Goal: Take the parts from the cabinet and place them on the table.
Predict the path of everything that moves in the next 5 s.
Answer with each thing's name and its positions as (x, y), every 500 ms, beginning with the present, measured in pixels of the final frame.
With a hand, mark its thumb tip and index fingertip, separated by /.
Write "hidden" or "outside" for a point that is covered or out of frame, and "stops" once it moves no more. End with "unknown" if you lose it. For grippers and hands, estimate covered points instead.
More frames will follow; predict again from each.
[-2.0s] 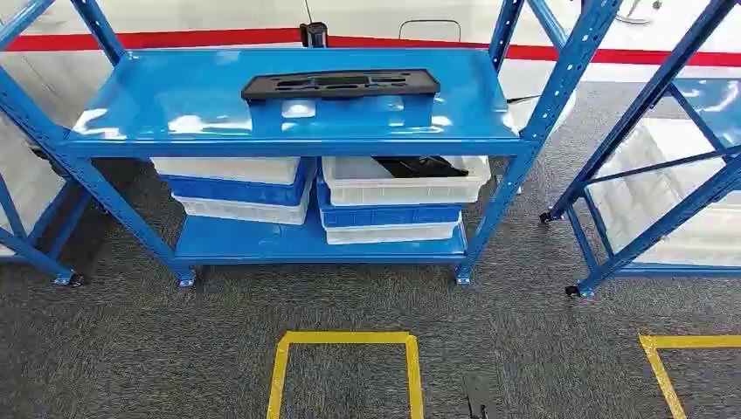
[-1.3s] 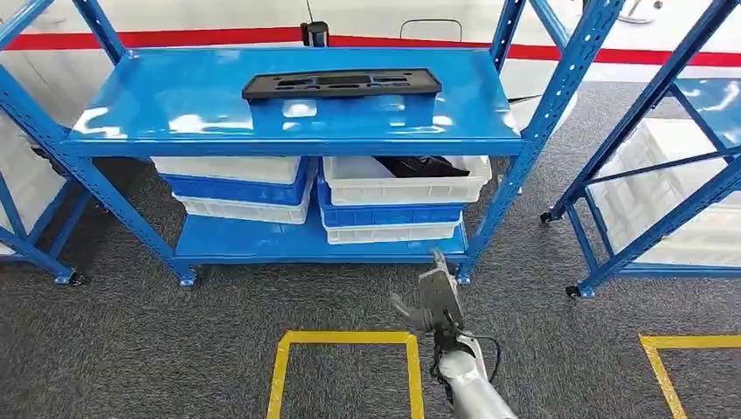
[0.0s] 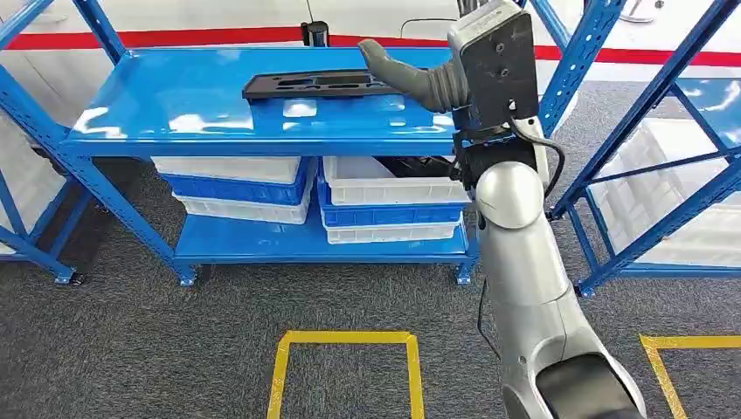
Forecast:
black plastic license plate holder: (340, 85) (340, 85) (345, 83) (323, 86) (313, 97) (317, 110) (317, 126) (321, 147) (314, 166) (331, 171) (326, 171)
right robot hand: (365, 44)/(459, 0) (360, 50)/(447, 0) (358, 59)/(438, 0) (366, 65)/(438, 0) (356, 65)/(426, 0) (359, 69)/(425, 0) (359, 72)/(427, 0) (361, 78)/(433, 0) (359, 81)/(431, 0) (358, 82)/(430, 0) (353, 85)/(425, 1)

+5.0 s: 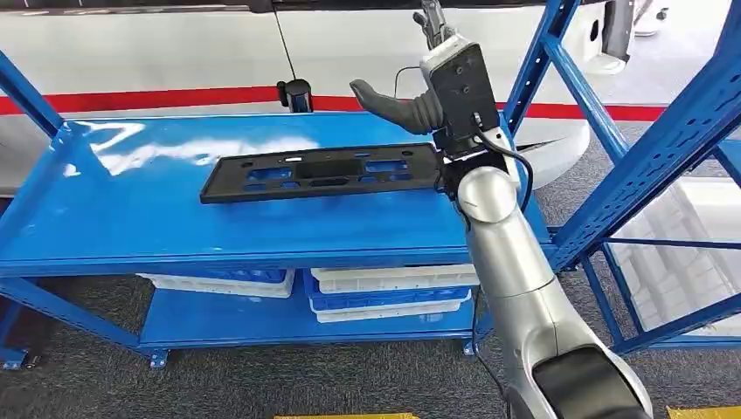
right robot hand: (353, 85)/(425, 1) (301, 183)/(264, 127) (279, 220)/(251, 154) (270, 245)/(251, 173) (314, 217)/(300, 162) (359, 200)/(345, 140) (383, 194)/(371, 134) (393, 192)/(384, 141) (396, 191)/(389, 158) (397, 187)/(390, 168) (397, 185)/(390, 169)

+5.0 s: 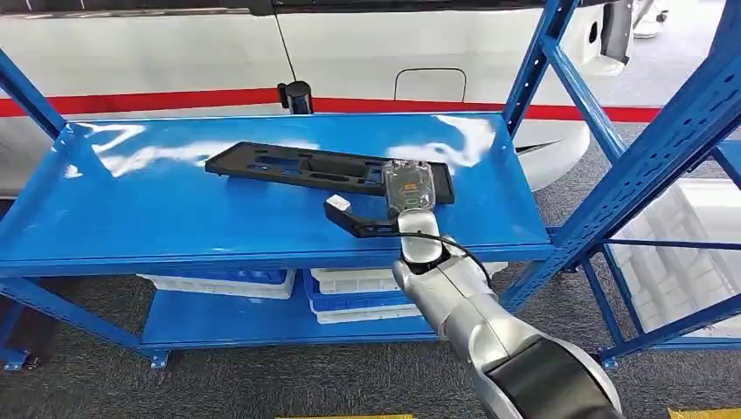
black plastic license plate holder: (331, 171) (338, 171) (337, 106) (377, 54) (390, 39) (400, 38) (398, 39) (399, 32) (396, 29) (393, 32) (402, 52)
right robot hand: (397, 185)/(390, 169) (403, 186)/(397, 169) (415, 160)/(415, 142) (457, 127)/(464, 106) (480, 122)/(492, 100) (475, 125)/(488, 107) (460, 134)/(472, 114) (458, 122)/(470, 103) (456, 115)/(468, 96) (452, 116)/(465, 97) (459, 147)/(471, 129)

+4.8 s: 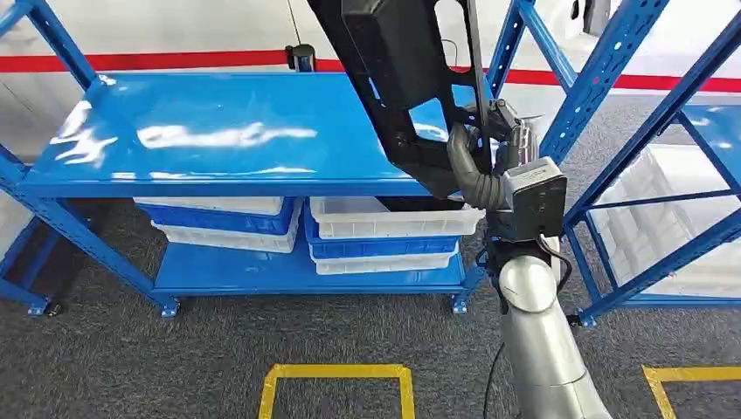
black plastic license plate holder: (398, 42) (408, 67) (418, 69) (431, 36) (438, 17) (438, 19) (441, 21) (445, 18) (430, 16) (422, 17) (417, 17)
right robot hand: (457, 128)/(469, 110) (461, 174)/(475, 159) (482, 184)/(494, 167) (490, 123)/(505, 104) (493, 89)/(508, 70) (489, 96)/(504, 78) (490, 100)/(505, 81) (495, 94)/(510, 75) (483, 87)/(497, 69) (476, 87)/(490, 68) (469, 87)/(483, 68)

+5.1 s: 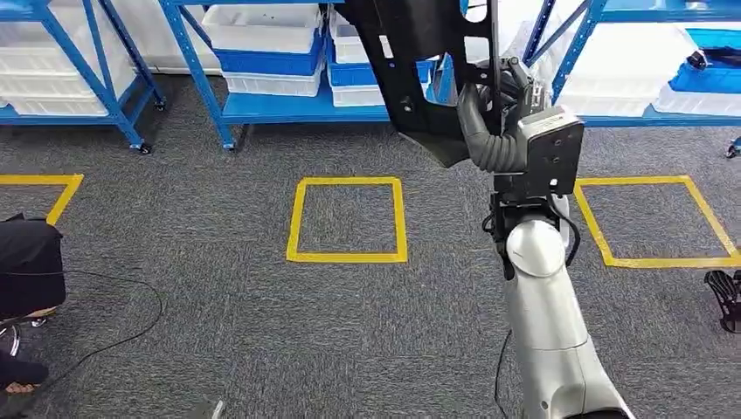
black plastic license plate holder: (416, 17) (411, 18) (411, 16) (413, 13) (419, 10) (429, 7) (439, 5) (443, 3) (449, 2) (447, 2) (430, 2)
right robot hand: (468, 87)/(482, 68) (465, 91)/(478, 72) (466, 87)/(478, 68) (468, 78)/(479, 59) (475, 65)/(486, 45) (486, 49)/(497, 28) (496, 33)/(507, 11) (498, 23)/(510, 3) (498, 12)/(509, 0) (497, 15)/(508, 0) (478, 7)/(490, 0)
human hand: outside outside outside (93, 142)/(102, 156) (125, 133)/(132, 147) (178, 118)/(182, 132) (231, 103)/(231, 117) (272, 95)/(270, 109) (307, 89)/(304, 103) (362, 88)/(358, 101) (390, 87)/(384, 100)

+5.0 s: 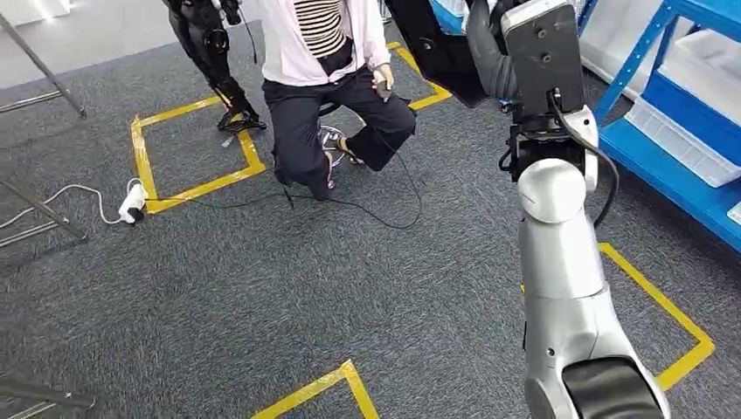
black plastic license plate holder: (430, 2) (433, 3) (437, 3) (441, 3) (444, 3) (448, 3) (443, 3) (449, 3) (435, 3) (439, 3) (432, 4)
right robot hand: (478, 7)/(490, 0) (479, 11)/(491, 0) (481, 14)/(492, 0) (483, 17)/(495, 0) (490, 18)/(502, 0) (497, 18)/(509, 0) (494, 23)/(506, 3) (505, 25)/(516, 5) (490, 25)/(501, 5) (493, 22)/(505, 1) (487, 25)/(499, 4)
human hand: (390, 87)/(384, 100) outside outside outside outside (636, 155)/(626, 159) (665, 177)/(650, 183) (734, 231)/(714, 241) outside outside outside

